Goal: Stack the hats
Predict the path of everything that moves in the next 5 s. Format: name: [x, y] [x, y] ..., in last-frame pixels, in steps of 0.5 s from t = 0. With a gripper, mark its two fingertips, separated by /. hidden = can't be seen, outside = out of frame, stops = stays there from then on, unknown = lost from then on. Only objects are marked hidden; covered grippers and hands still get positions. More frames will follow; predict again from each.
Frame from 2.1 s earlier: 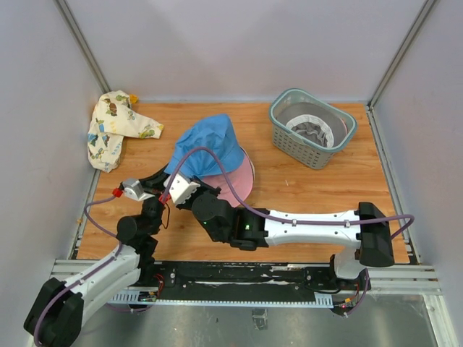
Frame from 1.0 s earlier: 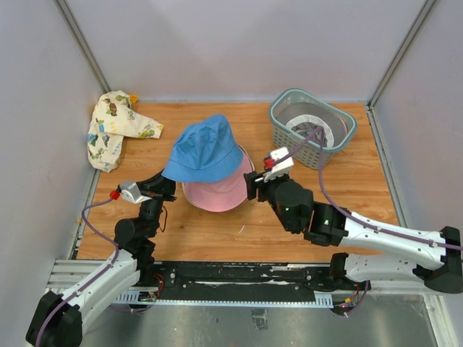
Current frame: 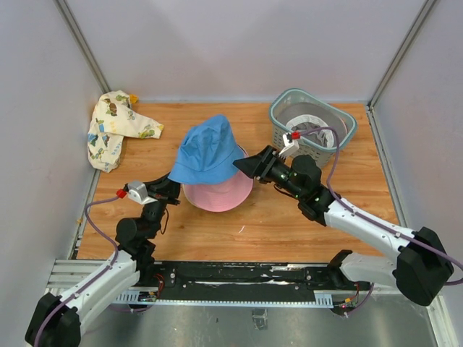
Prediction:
blue bucket hat: [207, 153] [208, 155] [209, 157] [210, 158] [212, 160] stops
robot's left gripper: [181, 168]/[181, 168] [183, 169]/[184, 169] [184, 171]/[185, 171] [177, 173]/[180, 173] [174, 188]/[181, 184] [171, 189]/[179, 180] [163, 180]/[173, 167] [163, 178]/[173, 164] [170, 159]/[178, 148] [185, 158]/[189, 151] [185, 157]/[185, 157]
robot's right gripper: [235, 161]/[243, 164] [233, 160]/[239, 164] [239, 163]/[240, 165] [244, 169]/[244, 169] stops

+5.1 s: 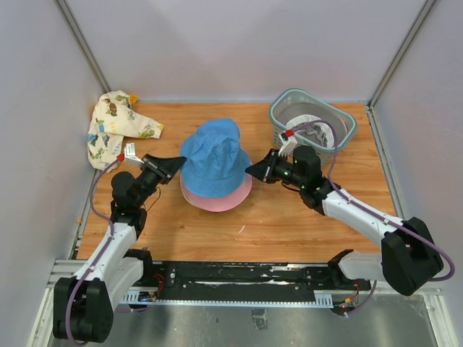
pink bucket hat: [216, 176] [216, 176] [217, 175] [218, 174] [219, 173] [220, 173] [219, 166] stops
robot's left gripper: [184, 157]/[184, 157] [177, 158]/[177, 158] [176, 164]/[176, 164] [180, 168]/[180, 168] [182, 169]/[182, 169] [188, 174]/[189, 174] [196, 192]/[197, 191] [178, 182]/[183, 176] [166, 171]/[170, 164] [175, 166]/[176, 161] [180, 166]/[181, 161]
robot's right gripper: [247, 169]/[247, 169] [247, 168]/[247, 168] [247, 168]/[247, 168] [248, 167]/[249, 167] [248, 167]/[248, 167] [245, 163]/[245, 163] [245, 150]/[245, 150] [247, 143]/[254, 145] [253, 143]/[260, 145] [248, 140]/[253, 143] [247, 141]/[251, 143]

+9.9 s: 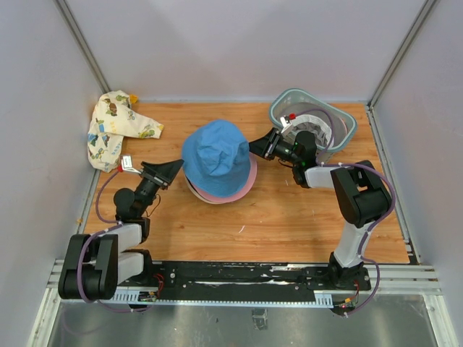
robot's left gripper: [180, 164]/[182, 159] [186, 157]/[186, 154] [188, 159]/[187, 158] [187, 164]/[187, 164] [187, 167]/[187, 167] [189, 167]/[189, 167] [190, 165]/[190, 165] [191, 162]/[191, 162] [190, 163]/[190, 163] [190, 167]/[190, 167] [192, 169]/[192, 169]

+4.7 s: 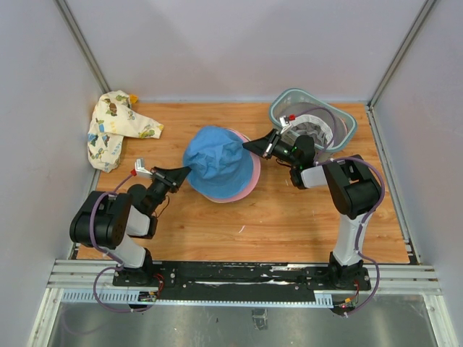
blue bucket hat: [218, 163] [219, 163] [226, 160] [225, 159] [225, 156] stops
robot's left gripper: [191, 168]/[191, 167] [194, 170]/[194, 170] [204, 178]/[204, 178] [209, 194]/[210, 192] [205, 180]/[206, 178] [194, 184]/[195, 183] [183, 180]/[188, 176] [177, 166]/[183, 159] [187, 160]/[190, 154] [192, 153]/[192, 151] [189, 155]/[189, 155]
robot's right gripper: [244, 145]/[244, 145] [245, 146]/[245, 146] [243, 138]/[243, 138] [244, 140]/[246, 141] [253, 142]/[258, 145] [263, 147]/[269, 151] [267, 162]/[272, 167] [266, 158]/[269, 163] [262, 159]/[265, 165] [260, 158]/[262, 164] [257, 159]/[258, 165]

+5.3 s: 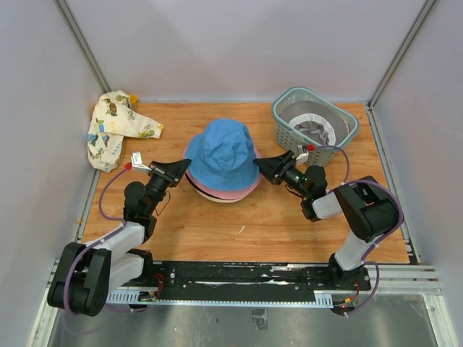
robot's left gripper: [188, 159]/[188, 159] [191, 164]/[191, 164] [191, 166]/[191, 166] [192, 166]/[192, 166] [188, 173]/[193, 169] [179, 176]/[187, 169] [172, 164]/[182, 157] [174, 161]/[184, 154] [176, 160]/[186, 154] stops
robot's right gripper: [254, 160]/[256, 166] [254, 162]/[254, 163] [254, 163]/[255, 163] [254, 164]/[254, 164] [254, 165]/[256, 168] [263, 158]/[271, 162] [298, 112]/[316, 116] [324, 117]/[344, 121] [328, 126]/[347, 129] [330, 129]/[349, 131] [336, 137]/[341, 138]

